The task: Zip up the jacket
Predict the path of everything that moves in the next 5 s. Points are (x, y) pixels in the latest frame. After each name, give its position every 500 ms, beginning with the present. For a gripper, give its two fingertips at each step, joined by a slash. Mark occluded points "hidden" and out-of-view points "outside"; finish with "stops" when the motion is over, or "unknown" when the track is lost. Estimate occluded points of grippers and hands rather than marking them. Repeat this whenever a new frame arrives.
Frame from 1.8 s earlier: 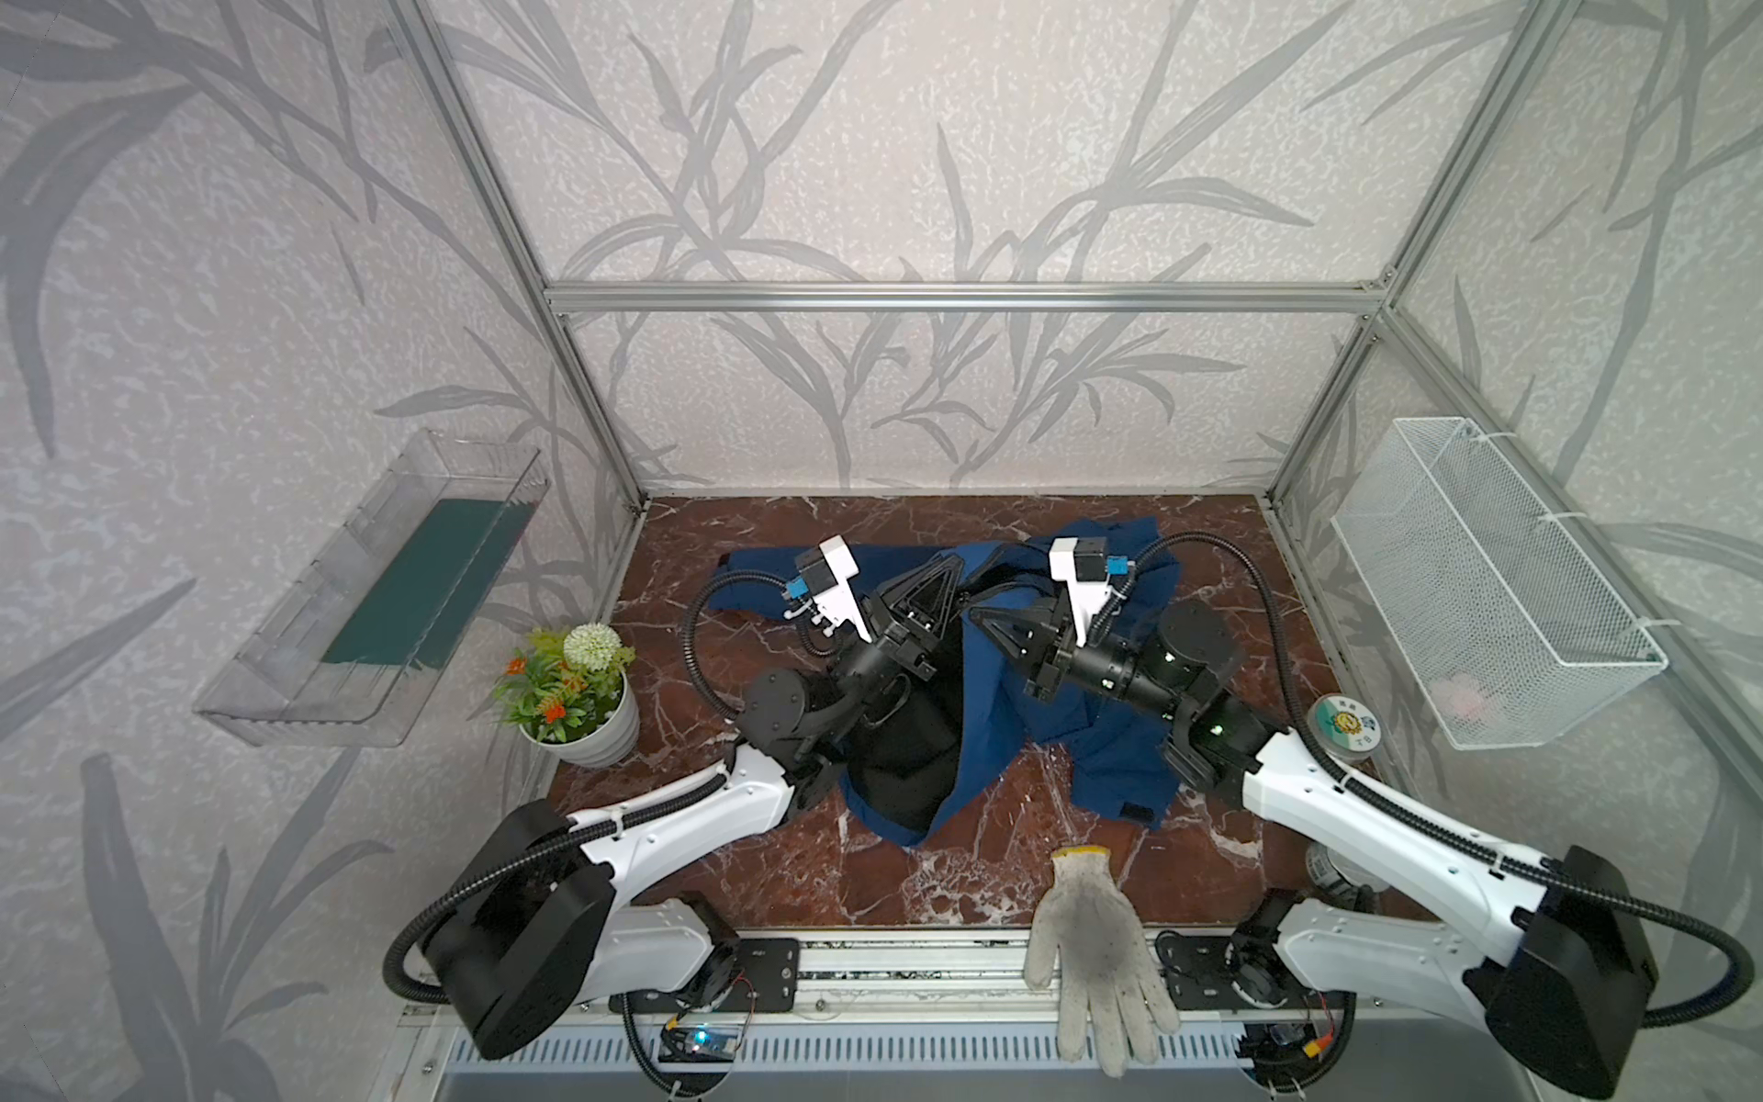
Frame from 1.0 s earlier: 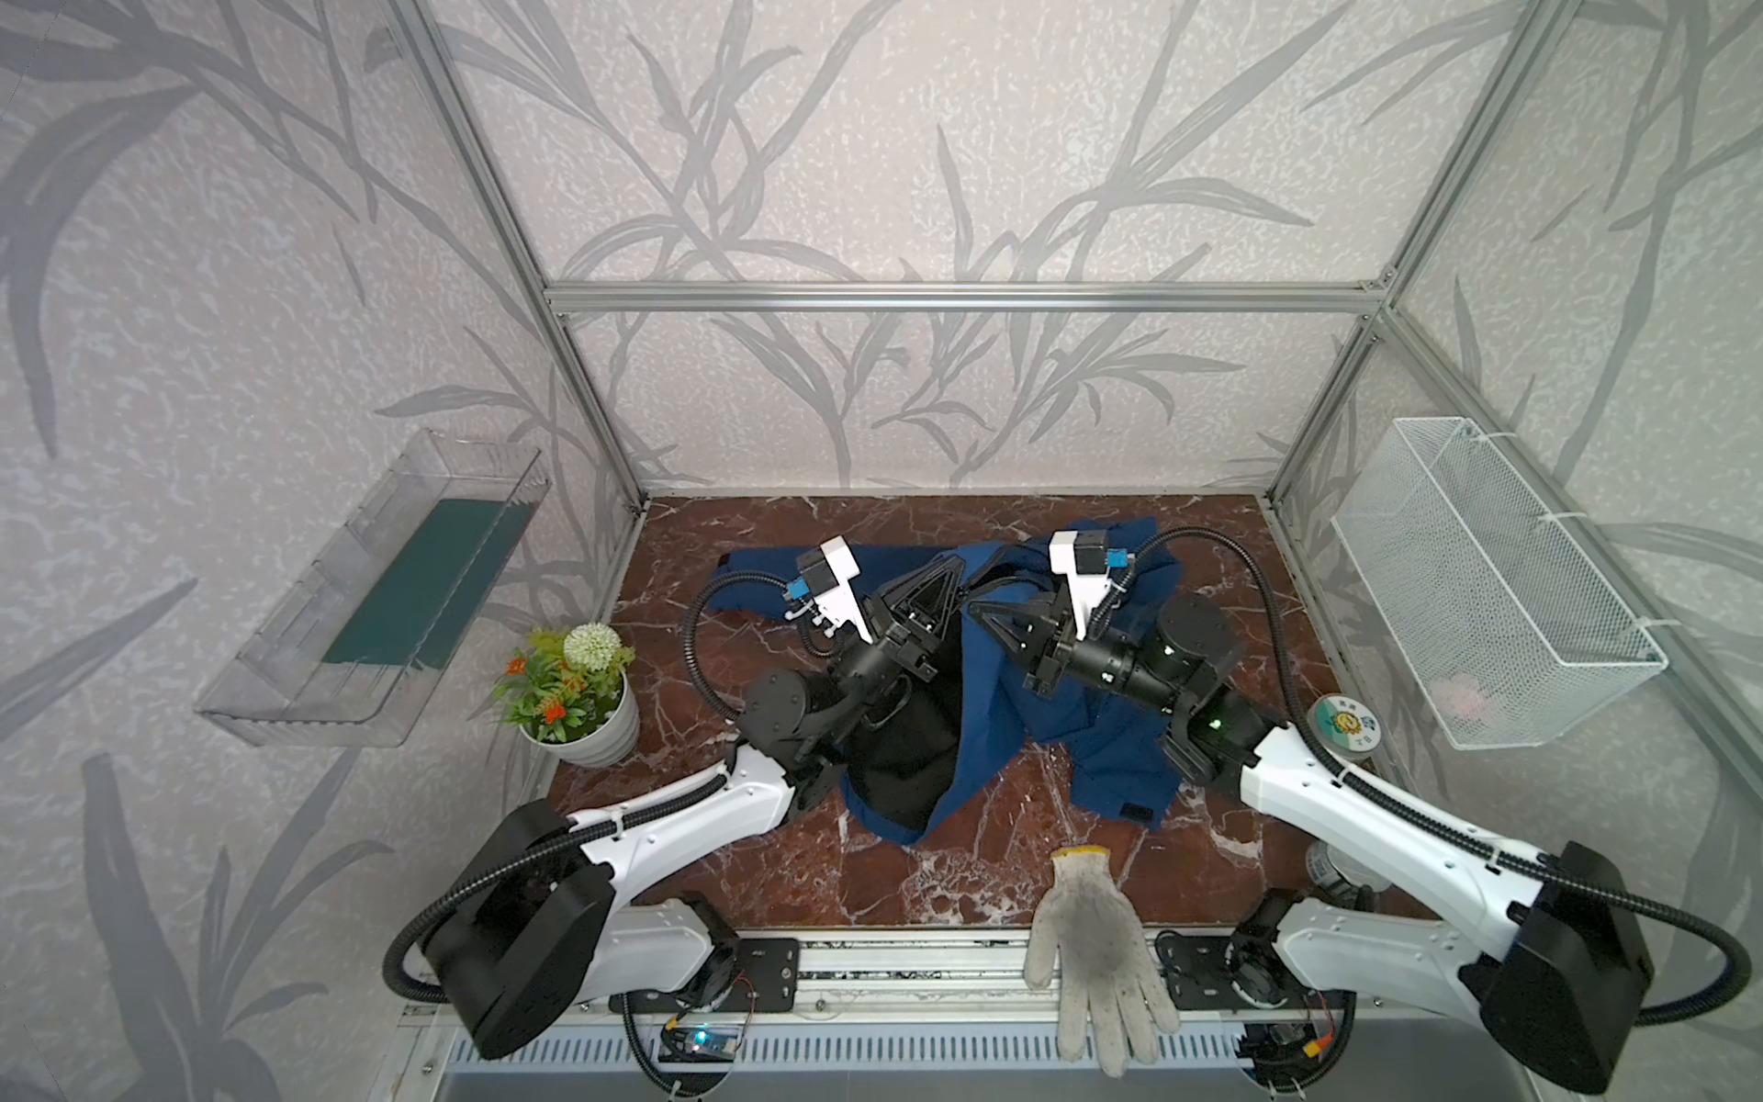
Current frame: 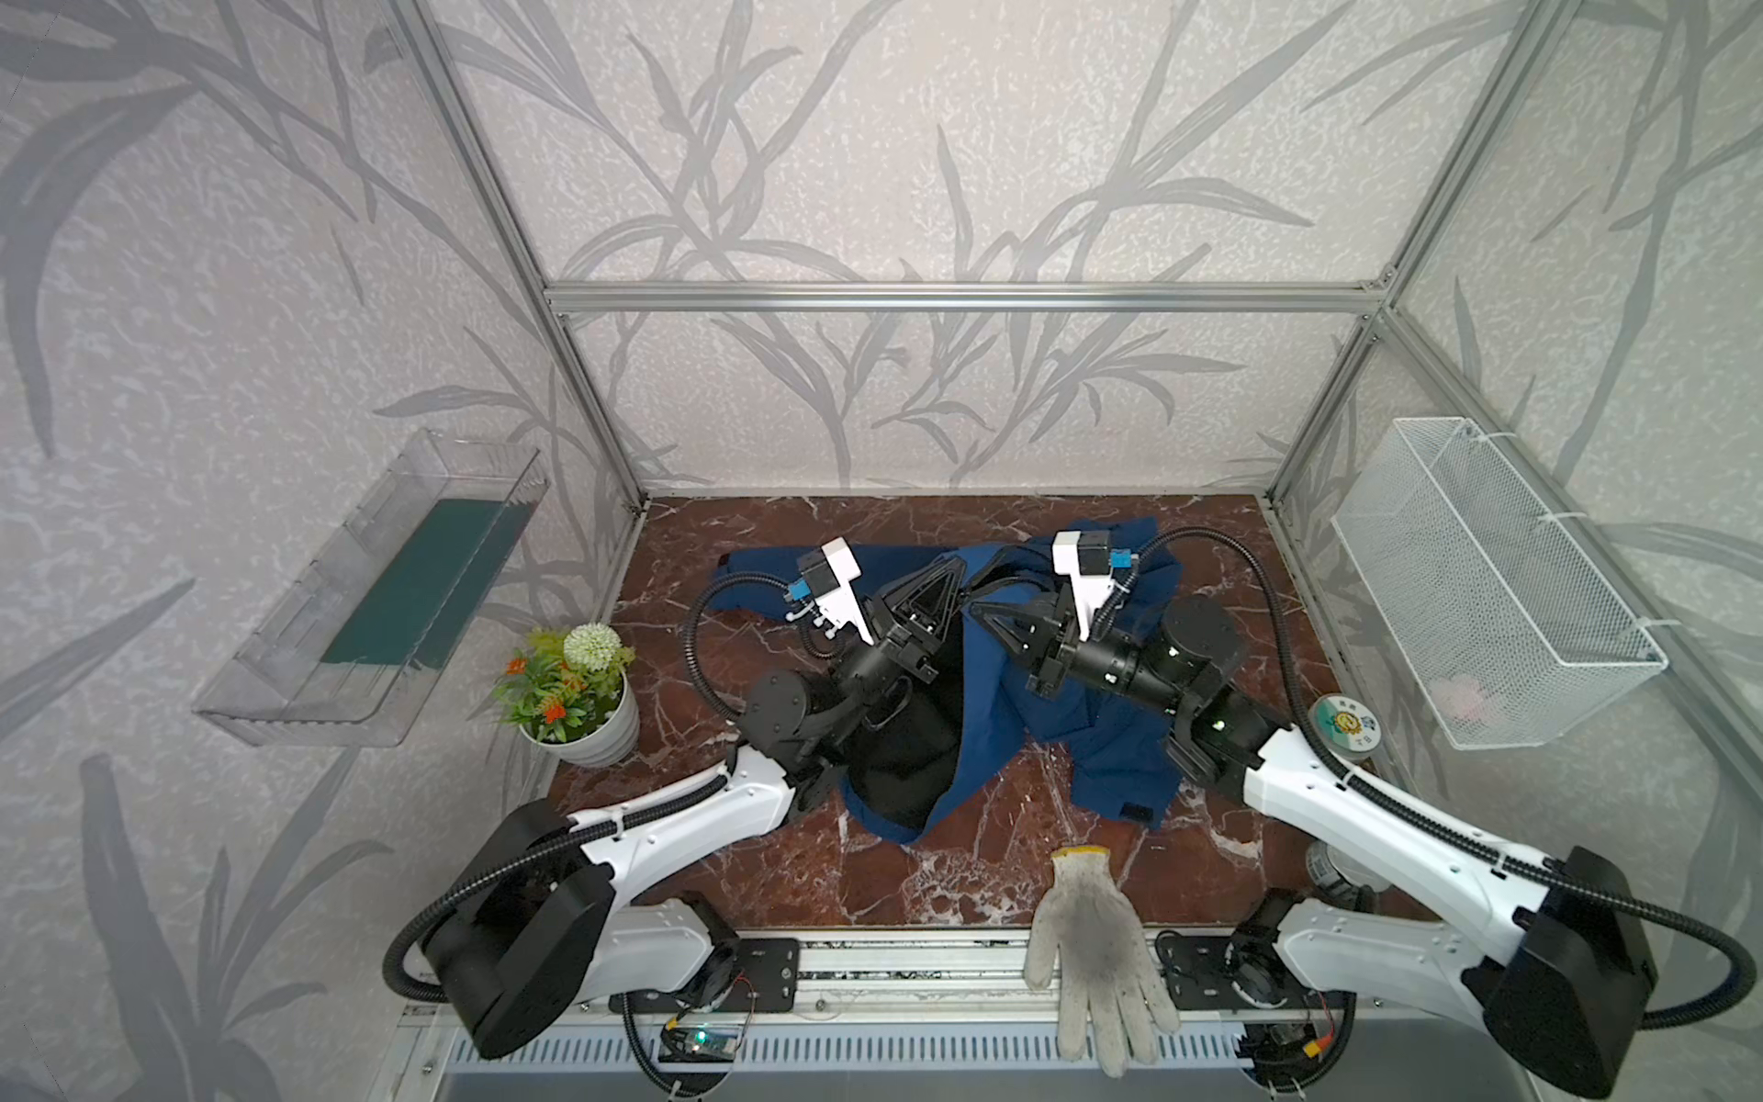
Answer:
left gripper: (953, 559)/(961, 568) (950, 562)/(959, 570) (950, 563)/(959, 572) (949, 567)/(958, 575) (949, 574)/(957, 582) (955, 588)/(963, 596) (967, 608)/(975, 616) (969, 621)/(977, 629) (959, 622)/(967, 630) (950, 620)/(959, 628) (943, 620)/(951, 628)
right gripper: (970, 598)/(967, 606) (978, 590)/(975, 598) (978, 591)/(975, 599) (978, 594)/(975, 602) (980, 600)/(977, 608) (987, 608)/(984, 617) (998, 624)/(995, 632) (1010, 623)/(1006, 632) (1012, 633)/(1006, 644) (981, 677)/(975, 688) (965, 649)/(960, 660)

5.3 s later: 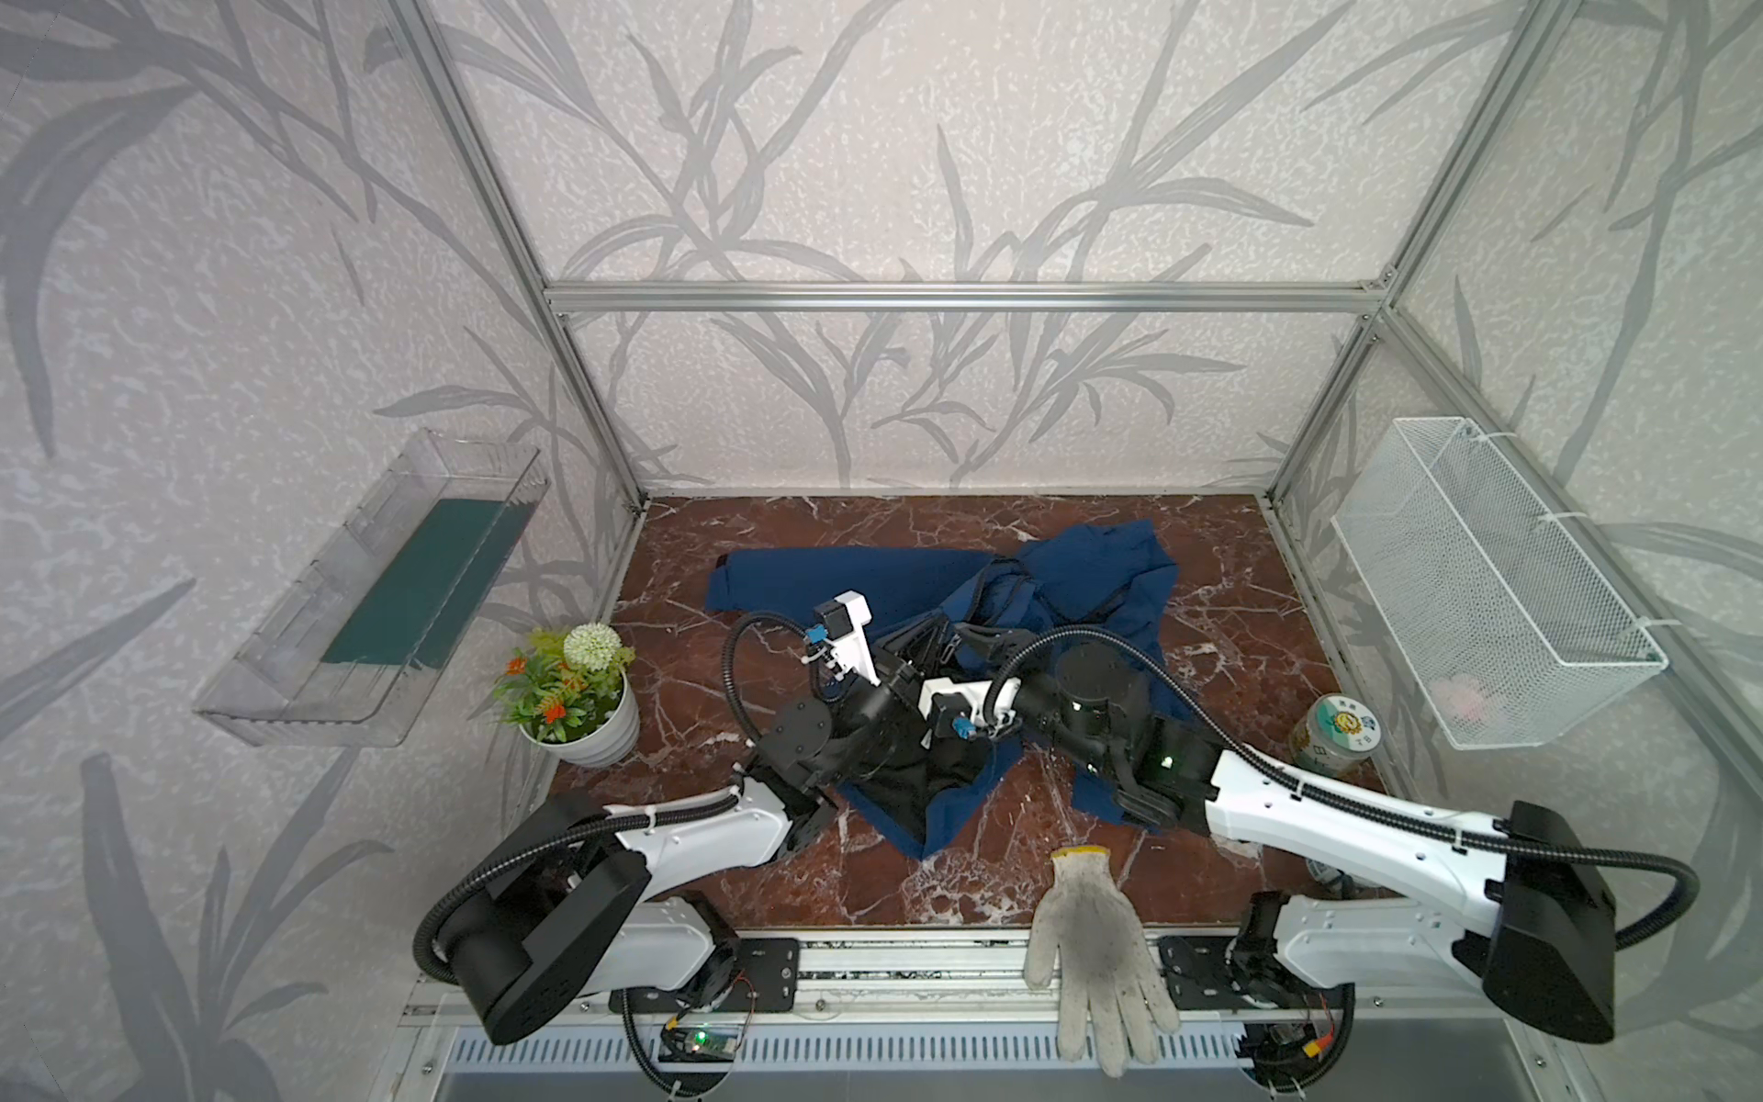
left gripper: (939, 620)/(948, 628) (939, 620)/(948, 628) (939, 620)/(948, 628) (939, 620)/(948, 628) (942, 620)/(950, 628) (943, 623)/(951, 631) (945, 623)/(953, 631) (948, 625)/(953, 634) (943, 625)/(949, 634) (925, 639)/(930, 647) (857, 620)/(862, 631)
right gripper: (959, 628)/(953, 639) (953, 606)/(945, 617) (959, 609)/(950, 620) (953, 625)/(948, 634) (953, 628)/(948, 636) (953, 629)/(948, 637) (954, 630)/(949, 638) (961, 623)/(959, 631) (971, 616)/(968, 624) (988, 588)/(983, 596) (1030, 517)/(1025, 525)

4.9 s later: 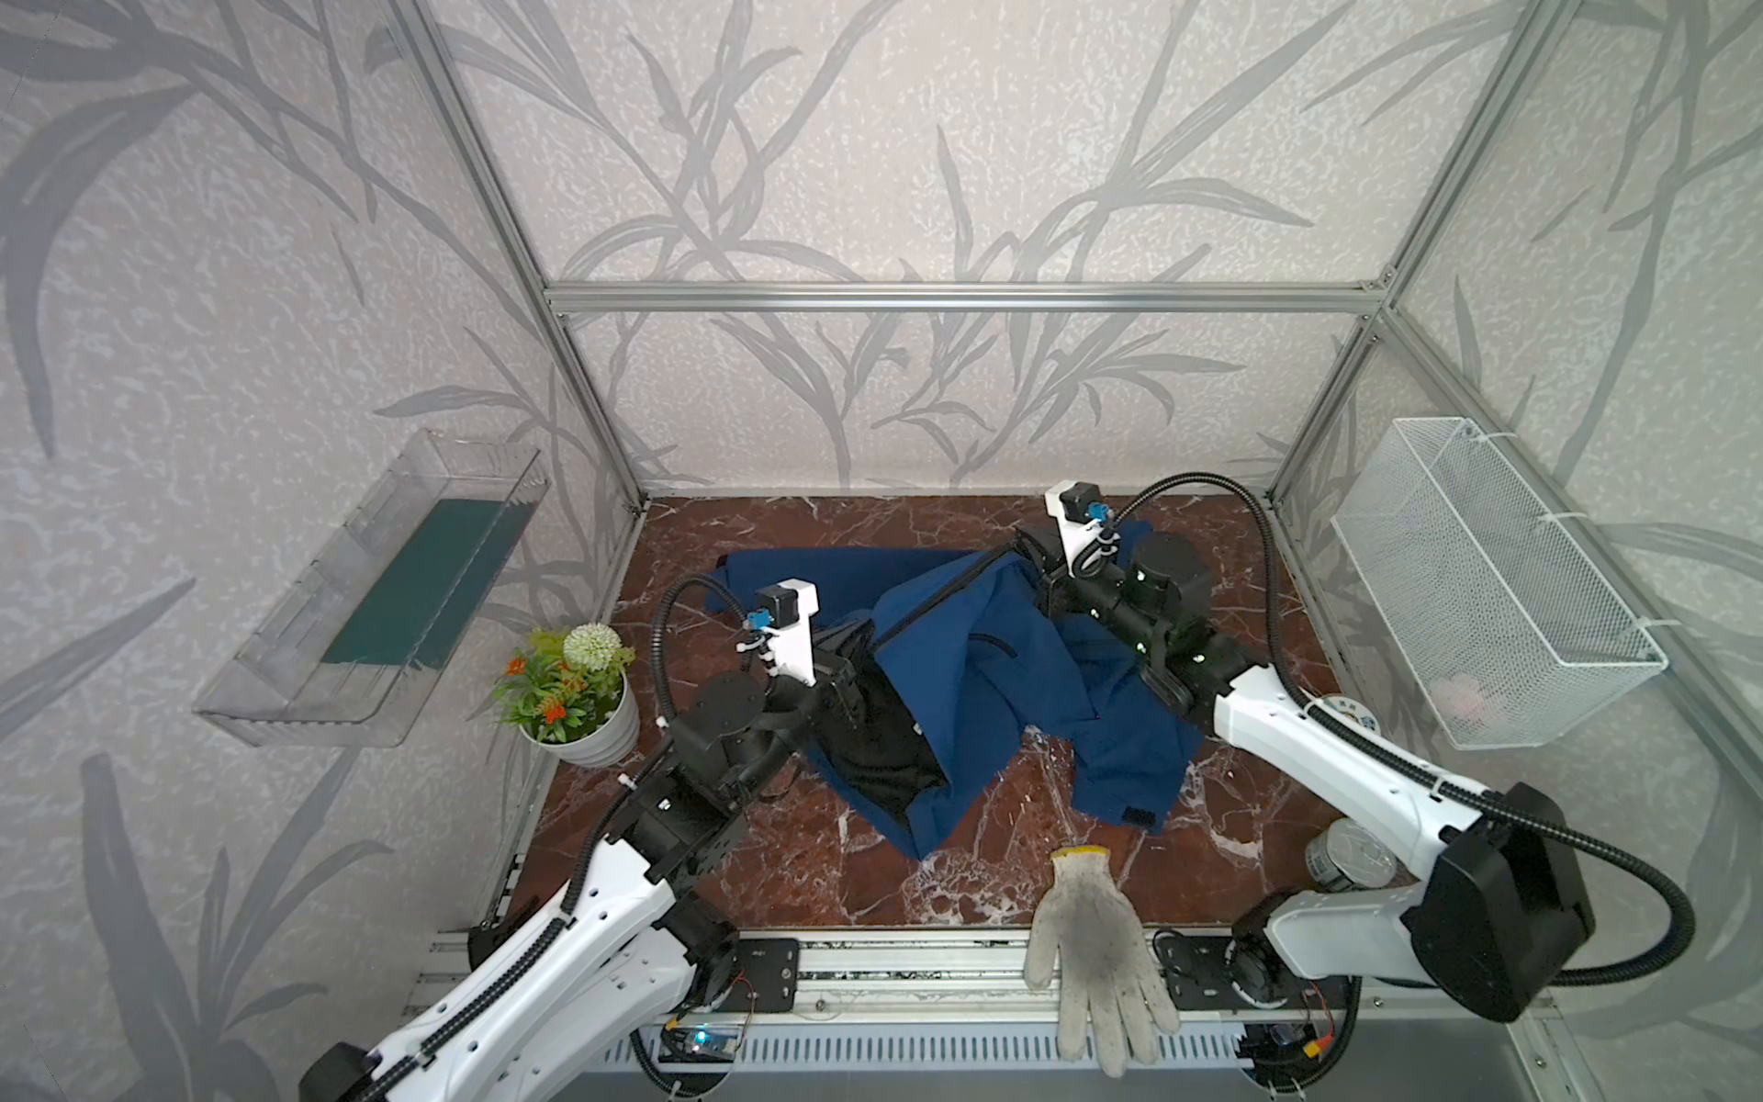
blue jacket: (978, 667) (983, 639) (979, 619) (976, 614) (969, 608) (965, 619) (974, 635) (977, 652) stops
left gripper: (871, 625)/(876, 636) (802, 601)/(804, 612) (768, 591)/(771, 602) (755, 581)/(758, 592) (751, 560)/(753, 571) (753, 588)/(756, 599) (758, 646)/(763, 657) (762, 671)/(772, 697) (772, 655)/(786, 688) (785, 644)/(799, 674) (792, 644)/(806, 671)
right gripper: (1017, 534)/(1011, 543) (1085, 446)/(1083, 455) (1131, 421)/(1128, 429) (1163, 417)/(1160, 425) (1187, 423)/(1184, 431) (1202, 505)/(1199, 513) (1205, 625)/(1202, 633) (1210, 672)/(1204, 692) (1182, 651)/(1174, 678) (1149, 642)/(1140, 669) (1138, 656)/(1129, 680)

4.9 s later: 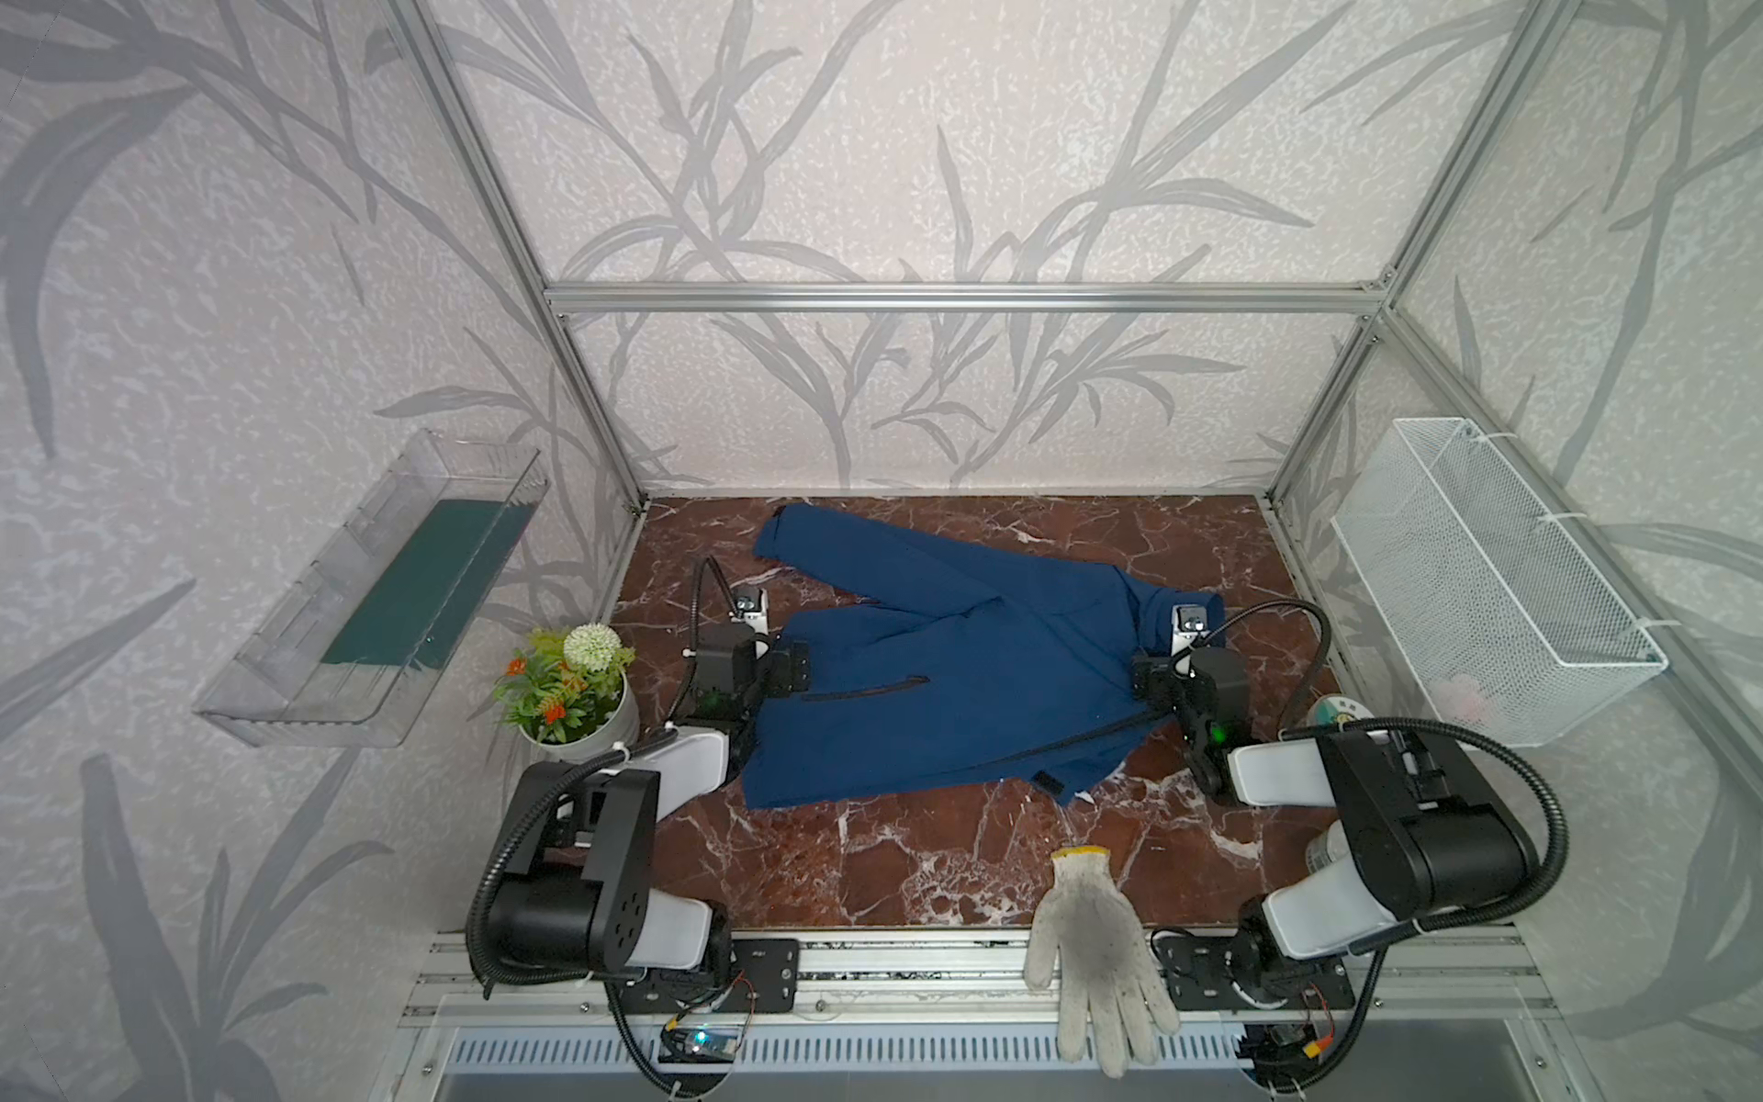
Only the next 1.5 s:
left gripper: (796, 642)/(810, 669) (778, 651)/(790, 677) (764, 656)/(775, 680) (768, 645)/(777, 669)

